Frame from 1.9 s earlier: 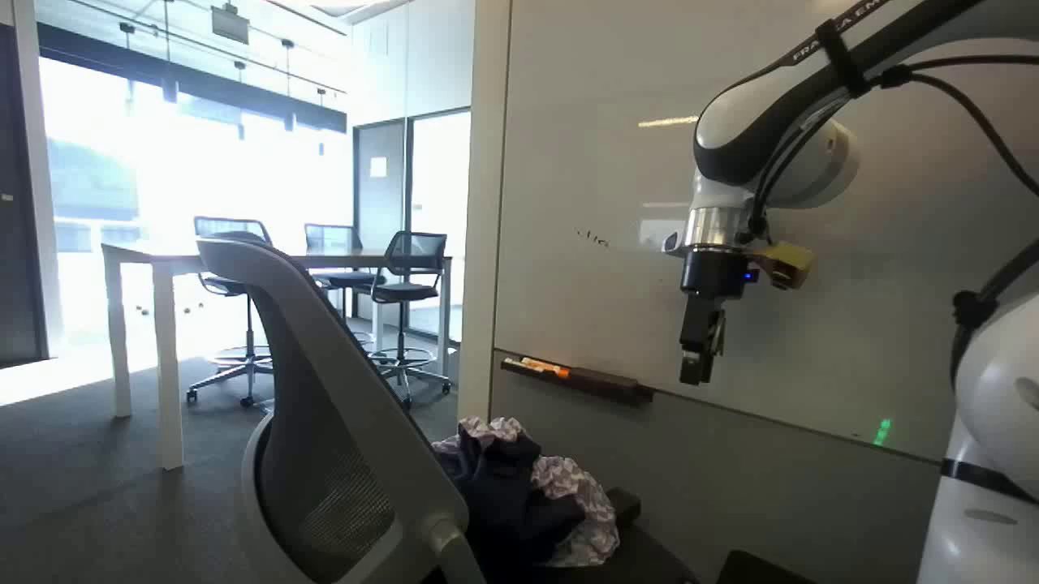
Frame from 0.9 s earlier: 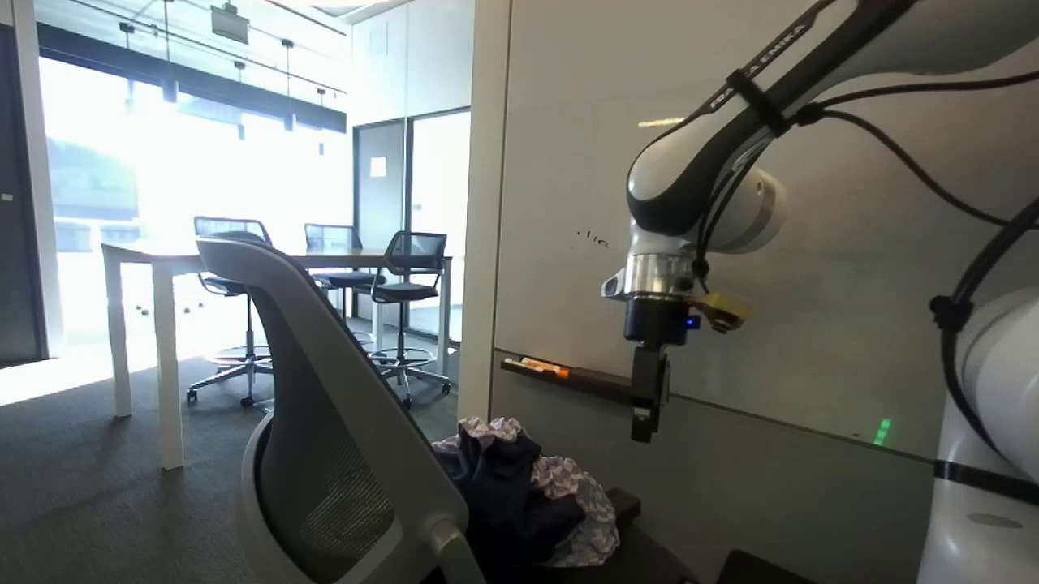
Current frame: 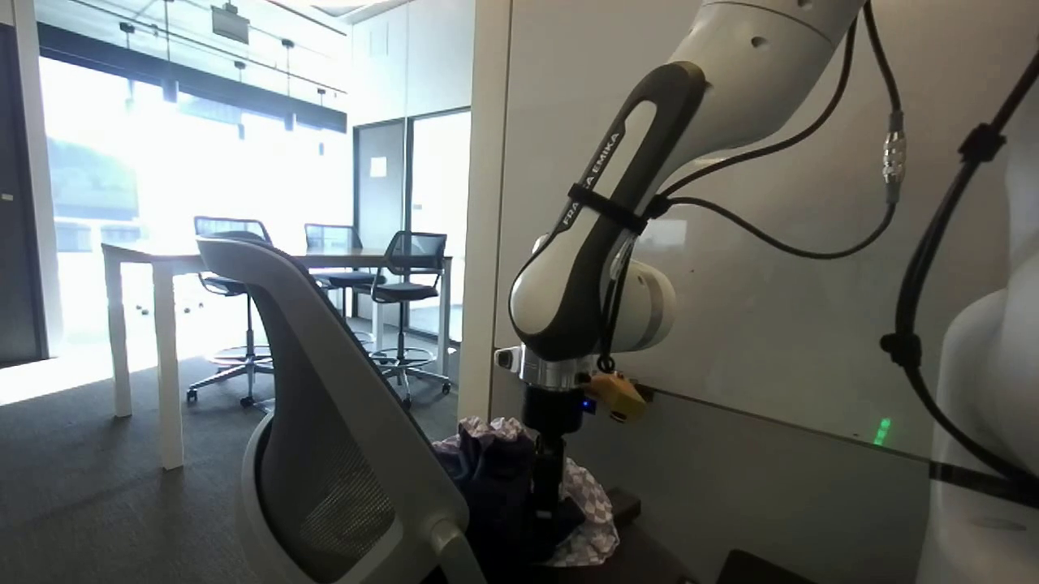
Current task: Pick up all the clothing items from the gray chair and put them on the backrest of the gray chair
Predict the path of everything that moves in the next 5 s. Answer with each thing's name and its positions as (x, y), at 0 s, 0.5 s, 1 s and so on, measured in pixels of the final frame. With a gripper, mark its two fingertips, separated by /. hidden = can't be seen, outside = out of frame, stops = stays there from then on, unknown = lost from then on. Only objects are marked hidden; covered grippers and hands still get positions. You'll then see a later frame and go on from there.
dark navy garment: (500, 500) (500, 503) (499, 495) (499, 486) (479, 445) (429, 339) (375, 229) (295, 174) (200, 166) (168, 257) (147, 363)
purple and white checkered cloth: (536, 492) (536, 492) (534, 492) (533, 492) (517, 475) (475, 415) (435, 337) (385, 287) (352, 263) (303, 244) (252, 226)
gripper: (545, 494)/(543, 532) (526, 498)/(529, 544) (508, 520)/(511, 553) (527, 516)/(528, 525) (503, 434)/(502, 441) (470, 316)/(465, 321) (434, 196)/(426, 197) (358, 165)/(348, 167) (254, 153)/(238, 155) (101, 164)/(50, 167) (93, 142)/outside

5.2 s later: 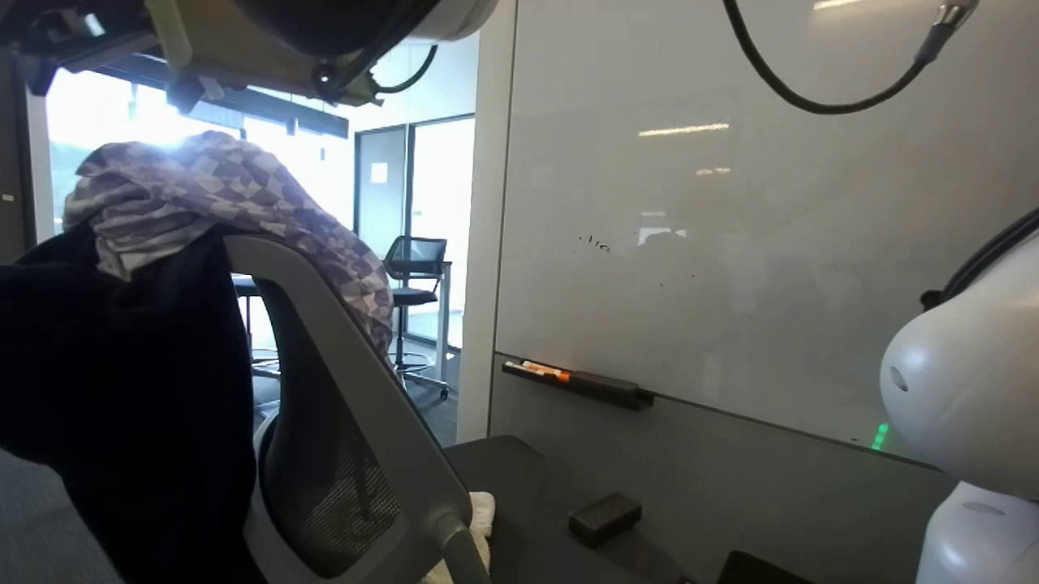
white cloth: (411, 526) (411, 526) (411, 526) (411, 526) (411, 526) (411, 526) (411, 526) (409, 524) (409, 475) (400, 372) (370, 286)
gripper: (161, 105)/(23, 88) (368, 82)/(291, 72) (482, 252)/(429, 270) (513, 401)/(484, 435) (496, 494)/(475, 539) (460, 517)/(435, 564) (449, 536)/(432, 571) (435, 535)/(430, 545) (439, 440)/(435, 448) (415, 327)/(409, 334) (372, 231)/(364, 236)

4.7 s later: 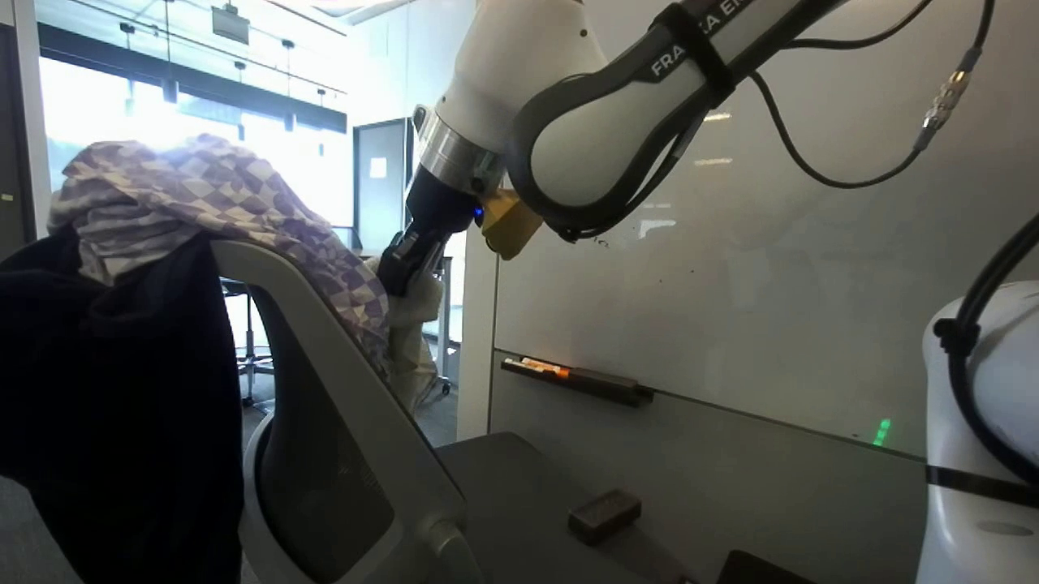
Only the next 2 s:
dark navy garment: (127, 409) (127, 409) (132, 411) (138, 415) (146, 419)
white cloth: (391, 336) (359, 261) (277, 195) (197, 146) (149, 162)
gripper: (401, 292)/(394, 298) (355, 205)/(346, 210) (281, 134)/(267, 138) (167, 117)/(147, 120) (138, 127)/(70, 138)

